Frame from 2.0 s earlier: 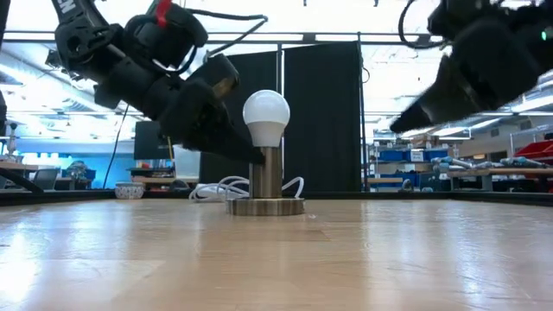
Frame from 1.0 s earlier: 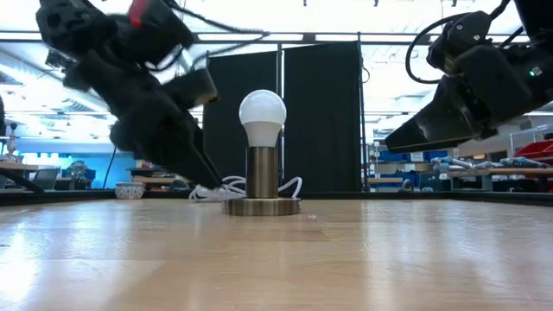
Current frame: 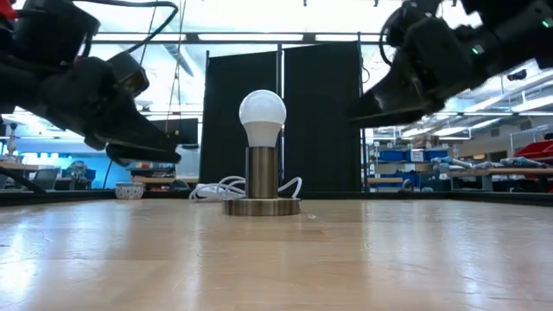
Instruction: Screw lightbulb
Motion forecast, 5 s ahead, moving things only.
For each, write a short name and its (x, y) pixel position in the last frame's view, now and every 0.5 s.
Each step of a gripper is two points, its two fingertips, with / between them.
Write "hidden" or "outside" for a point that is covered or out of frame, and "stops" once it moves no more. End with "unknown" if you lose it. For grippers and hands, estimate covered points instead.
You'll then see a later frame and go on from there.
white lightbulb: (263, 117) (269, 117) (279, 117) (281, 117) (285, 117) (290, 117) (292, 116) (292, 114) (293, 111) (294, 107) (294, 103)
metal lamp base with socket: (262, 186) (268, 186) (279, 186) (281, 186) (284, 186) (290, 186) (292, 186) (293, 185) (294, 184) stops
white power cord: (235, 190) (236, 190) (239, 191) (239, 192) (240, 191) (241, 192) (242, 192) (242, 192) (244, 192) (248, 191) (251, 190)
robot's left gripper: (183, 166)/(180, 156) (212, 191)/(211, 190) (244, 200)/(248, 201) (270, 182)/(274, 183) (283, 174)/(288, 173) (301, 180)/(309, 182) (302, 182)/(310, 184) (303, 182)/(309, 184) (306, 173)/(312, 176) stops
robot's right gripper: (347, 116)/(350, 126) (356, 108)/(357, 118) (348, 131)/(351, 143) (333, 125)/(328, 134) (326, 121)/(318, 132) (324, 119)/(321, 130) (325, 116)/(323, 129) (323, 113)/(323, 126) (328, 102)/(327, 119) stops

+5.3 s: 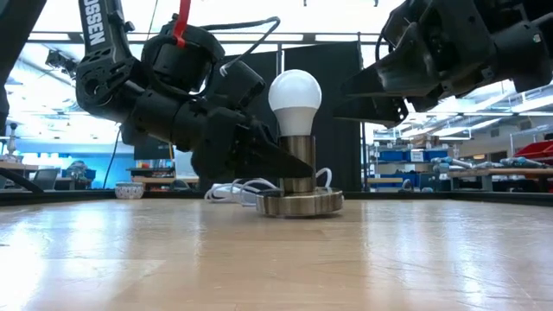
white lightbulb: (295, 101) (310, 108) (324, 113) (326, 113) (326, 112) (327, 112) (322, 116) (313, 123) stops
metal lamp base with socket: (298, 181) (313, 184) (326, 186) (327, 186) (328, 186) (328, 186) (324, 186) (315, 186) stops
robot's left gripper: (313, 173)/(313, 177) (318, 168)/(322, 169) (335, 184)/(342, 185) (335, 188)/(342, 190) (336, 190)/(341, 192) (336, 190)/(341, 192) (330, 190)/(338, 192) (316, 189)/(328, 191) stops
robot's right gripper: (342, 91)/(332, 112) (337, 98)/(334, 117) (348, 117)/(348, 134) (356, 104)/(361, 124) (348, 86)/(353, 106) (347, 109)/(356, 124) (345, 131)/(366, 138) (318, 139)/(351, 144) (317, 137)/(351, 148) (317, 137)/(349, 149) (310, 132)/(344, 142)

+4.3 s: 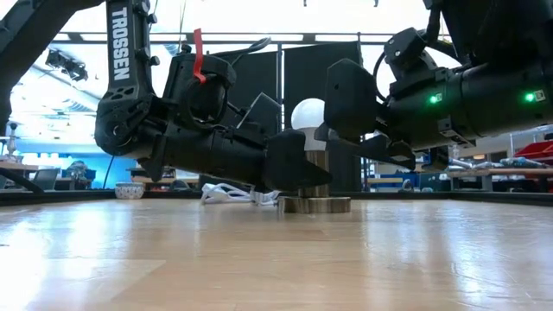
robot's right gripper: (317, 136)/(349, 150) (316, 137)/(349, 149) (310, 136)/(344, 141) (297, 151)/(330, 154) (302, 152)/(335, 155) (303, 155)/(334, 161) (300, 152)/(330, 160) (293, 153)/(322, 159) (289, 147)/(317, 151) (292, 146)/(315, 149) (296, 147)/(312, 149)

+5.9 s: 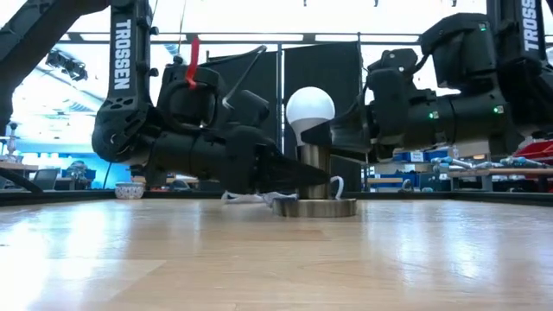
white lightbulb: (310, 115) (304, 108) (307, 110) (310, 110) (312, 110) (310, 114) (308, 119) (302, 124) (295, 126) stops
metal lamp base with socket: (314, 186) (310, 185) (313, 185) (314, 185) (314, 186) (312, 185) (310, 185) (305, 185) (298, 185) stops
white power cord: (270, 195) (280, 193) (281, 193) (281, 193) (280, 193) (272, 193) (263, 194) (252, 194) (244, 195) (239, 195) (238, 195)
robot's left gripper: (328, 189)/(330, 190) (328, 185)/(322, 185) (329, 185)/(326, 185) (329, 187)/(327, 187) (329, 187)/(328, 187) (326, 188)/(329, 188) (321, 188)/(327, 188) (312, 188)/(321, 187) (303, 187)/(315, 186) stops
robot's right gripper: (304, 144)/(308, 150) (301, 135)/(296, 143) (297, 137)/(297, 151) (297, 138)/(302, 154) (321, 135)/(323, 152) (353, 143)/(361, 156) (347, 131)/(364, 142) (325, 108)/(355, 118) (318, 123)/(346, 132) (311, 132)/(338, 138) (294, 139)/(318, 141)

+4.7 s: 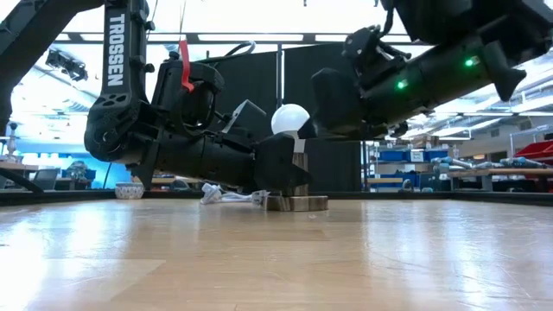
white lightbulb: (291, 127) (291, 127) (292, 127) (292, 127) (293, 125) (294, 123) (284, 109) (289, 101) (286, 104) (289, 107) (295, 110)
white power cord: (238, 195) (238, 195) (238, 195) (238, 195) (240, 195) (242, 195) (267, 194) (275, 193) stops
robot's left gripper: (298, 188)/(311, 187) (299, 188)/(311, 187) (299, 187)/(312, 187) (300, 187)/(312, 186) (302, 187)/(314, 187) (304, 186)/(312, 186) (315, 184)/(310, 183) (314, 177)/(305, 175) (314, 178)/(306, 176) (315, 180)/(309, 179) (315, 182)/(311, 181)
robot's right gripper: (300, 135)/(325, 137) (287, 136)/(311, 140) (282, 139)/(301, 144) (284, 145)/(299, 148) (285, 146)/(296, 147) (288, 143)/(296, 146) (285, 132)/(284, 138) (291, 125)/(284, 133) (287, 127)/(283, 142) (286, 136)/(287, 153) (296, 141)/(296, 157)

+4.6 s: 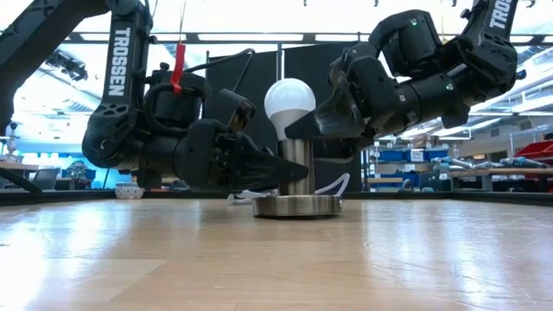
white lightbulb: (290, 108) (296, 111) (300, 115) (300, 117) (294, 122) stops
white power cord: (276, 194) (275, 194) (272, 194) (271, 194) (260, 195) (248, 196) stops
robot's left gripper: (315, 181)/(309, 179) (315, 182)/(311, 181) (313, 186)/(315, 186) (312, 188)/(315, 187) (304, 188)/(311, 187) (297, 188)/(307, 186) stops
robot's right gripper: (287, 138)/(288, 155) (305, 142)/(305, 157) (340, 169)/(342, 180) (343, 151)/(349, 167) (317, 122)/(335, 135) (294, 135)/(324, 141) (282, 139)/(314, 146) (275, 144)/(306, 151) (281, 153)/(309, 156) (303, 153)/(330, 157) (286, 139)/(310, 147)

